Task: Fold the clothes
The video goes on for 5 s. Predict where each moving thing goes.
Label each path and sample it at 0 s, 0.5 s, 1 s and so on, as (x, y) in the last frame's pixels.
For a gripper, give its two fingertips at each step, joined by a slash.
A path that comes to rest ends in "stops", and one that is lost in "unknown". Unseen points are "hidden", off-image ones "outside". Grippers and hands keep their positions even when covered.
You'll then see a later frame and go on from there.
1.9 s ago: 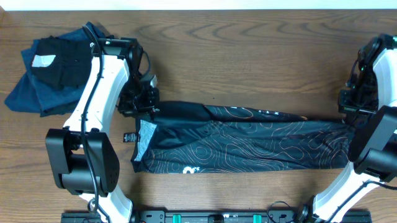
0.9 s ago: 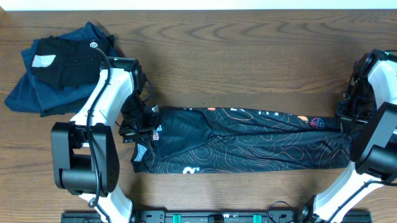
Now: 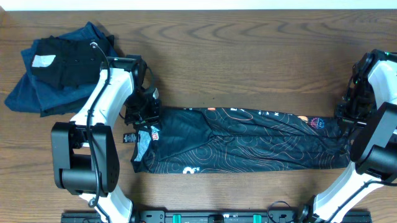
robot's left gripper: (152, 131)/(161, 130) (149, 133)/(161, 130) (151, 138)/(164, 135) (152, 142)/(163, 139) (152, 137)/(163, 134) (149, 136)/(160, 133) (174, 118)/(184, 116) (194, 113)/(205, 112) (193, 114)/(205, 114) (195, 116)/(200, 116) (197, 125)/(198, 125)

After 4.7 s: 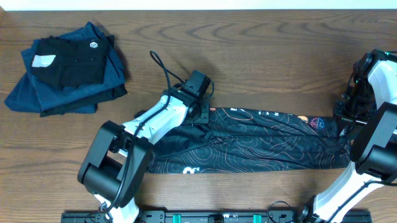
robot's left gripper: (200, 118)/(201, 118) (195, 124)/(195, 124) (211, 137)/(211, 137) (214, 137)/(216, 137) (204, 131)/(219, 134) (200, 133)/(214, 137) stops
robot's right gripper: (340, 134)/(345, 136) (339, 134)/(345, 136) (339, 134)/(345, 136) (338, 134)/(346, 136) (354, 127)/(354, 128) (354, 126)/(354, 126) (382, 134)/(385, 137) (362, 129)/(368, 136) (342, 123)/(351, 131) (334, 122)/(341, 127) (336, 125)/(336, 125)

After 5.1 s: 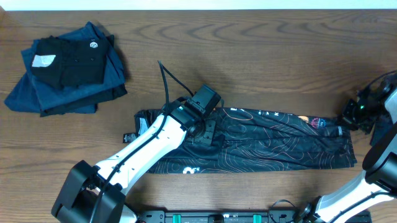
dark patterned shirt: (238, 141) (243, 137) (248, 134) (248, 134) (248, 134) (248, 134) (245, 134) (234, 135) (230, 136) stops
robot's left gripper: (197, 133)/(212, 137) (194, 130)/(209, 134) (194, 134)/(209, 138) (195, 135)/(209, 138) (195, 135)/(209, 138) (194, 134)/(208, 137) (173, 121)/(187, 121) stops
robot's right gripper: (338, 123)/(338, 123) (345, 107)/(351, 112) (357, 118)/(371, 124) (354, 119)/(373, 125) (347, 122)/(363, 127) (353, 125)/(353, 125) (350, 115)/(350, 115) (309, 108)/(309, 108) (283, 118)/(283, 118) (269, 120)/(269, 120) (261, 127)/(264, 126)

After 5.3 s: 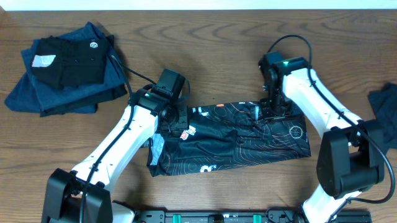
robot's left gripper: (172, 123)/(187, 123) (172, 123)/(187, 123) (172, 123)/(187, 123) (172, 123)/(187, 123) (172, 123)/(187, 123) (172, 123)/(187, 123) (171, 124)/(187, 124) (161, 127)/(180, 125) (142, 132)/(168, 127) (143, 147)/(168, 142) (157, 144)/(169, 142)
robot's right gripper: (274, 122)/(283, 121) (271, 123)/(286, 122) (275, 130)/(279, 129) (271, 137)/(272, 137) (266, 150)/(267, 149) (263, 125)/(264, 125) (260, 143)/(262, 143) (257, 140)/(260, 140) (270, 115)/(276, 114) (277, 115)/(283, 115) (277, 115)/(283, 115)

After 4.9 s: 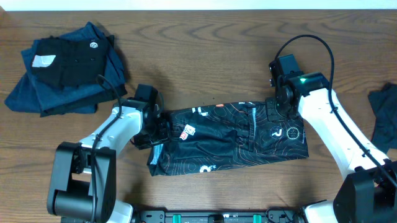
dark patterned shirt: (226, 136) (222, 135) (196, 131) (182, 125) (199, 129) (203, 130) stops
robot's left gripper: (154, 145)/(170, 142) (164, 143)/(165, 143) (135, 123)/(136, 123) (134, 102)/(135, 102) (190, 116)/(191, 116) (211, 123)/(212, 123) (220, 126)/(221, 126) (220, 129)/(237, 131) (163, 98)/(177, 95) (167, 116)/(180, 113) (169, 120)/(182, 117)
robot's right gripper: (277, 115)/(283, 115) (277, 115)/(283, 115) (286, 116)/(292, 116) (302, 116)/(308, 117) (302, 117)/(308, 117) (301, 118)/(307, 119) (300, 119)/(306, 120) (300, 119)/(306, 120) (253, 104)/(258, 103) (210, 127)/(216, 124) (214, 135)/(214, 135)

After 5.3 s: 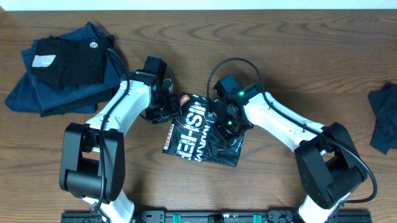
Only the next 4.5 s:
robot's right gripper: (220, 141)/(220, 141) (238, 153)/(238, 153) (216, 142)/(225, 137) (207, 142)/(217, 135) (209, 144)/(209, 144) (228, 157)/(234, 153) (241, 148)/(246, 146) (216, 129)/(222, 126) (242, 155)/(244, 154) (247, 138)/(253, 135)

